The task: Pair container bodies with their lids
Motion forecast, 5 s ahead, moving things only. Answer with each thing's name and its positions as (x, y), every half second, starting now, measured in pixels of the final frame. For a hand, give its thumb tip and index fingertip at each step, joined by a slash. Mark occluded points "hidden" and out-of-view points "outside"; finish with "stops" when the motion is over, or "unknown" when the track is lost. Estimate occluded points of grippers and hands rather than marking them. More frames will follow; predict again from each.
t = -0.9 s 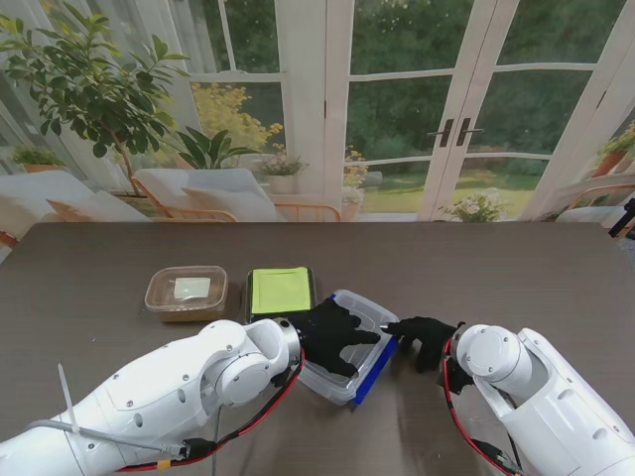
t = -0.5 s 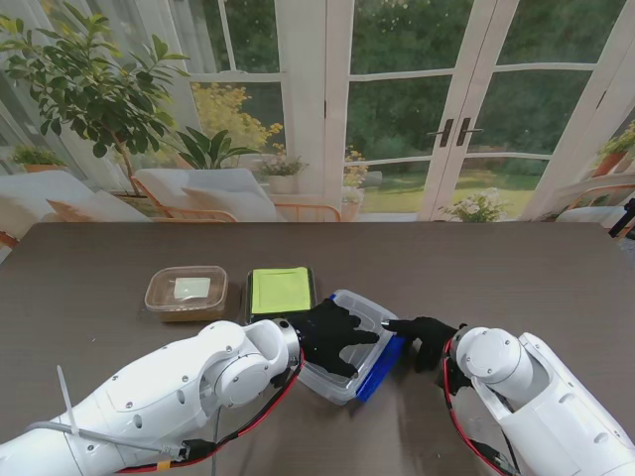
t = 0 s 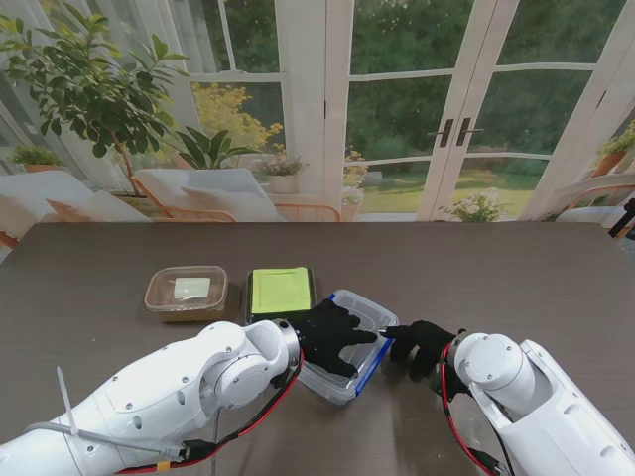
clear container with blue latches: (343, 346) (342, 346) (341, 345) (340, 345) (339, 345) (339, 345) (341, 345) (349, 346) (357, 340) (370, 332) (377, 319)
left hand: (356, 375)/(376, 337) (357, 374)/(375, 336) (354, 372)/(372, 335) (346, 362)/(359, 326) (326, 352)/(326, 317) (316, 351)/(310, 316) (320, 349)/(310, 317) (332, 345)/(319, 317) (345, 329)/(330, 301) (354, 324)/(340, 295) (361, 312)/(350, 283)
right hand: (380, 332)/(392, 358) (377, 335)/(392, 361) (376, 329)/(390, 353) (381, 318)/(395, 334) (380, 322)/(395, 334) (378, 333)/(394, 345) (374, 340)/(389, 354) (376, 333)/(394, 350) (387, 322)/(402, 340) (396, 309)/(412, 330) (405, 297)/(420, 316)

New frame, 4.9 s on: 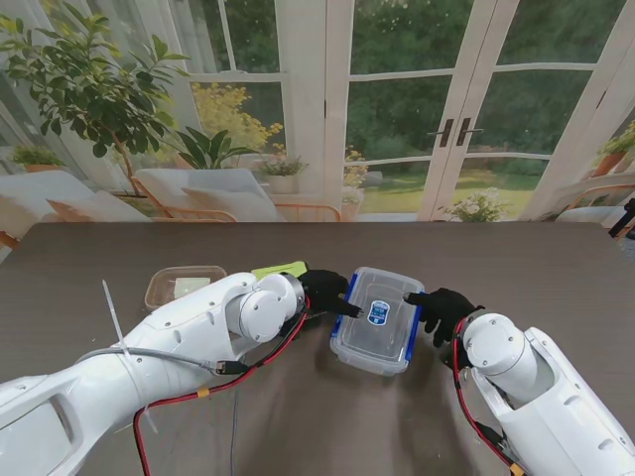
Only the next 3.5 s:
left hand: (361, 313)/(349, 285) (360, 308)/(351, 277) (359, 305)/(353, 272) (345, 295)/(339, 261) (308, 300)/(302, 263) (279, 319)/(272, 278) (273, 336)/(265, 294) (272, 341)/(264, 299)
right hand: (405, 298)/(420, 318) (406, 289)/(421, 308) (407, 287)/(418, 302) (416, 275)/(430, 272) (406, 280)/(412, 268) (396, 301)/(394, 281) (395, 321)/(393, 298) (396, 327)/(394, 304)

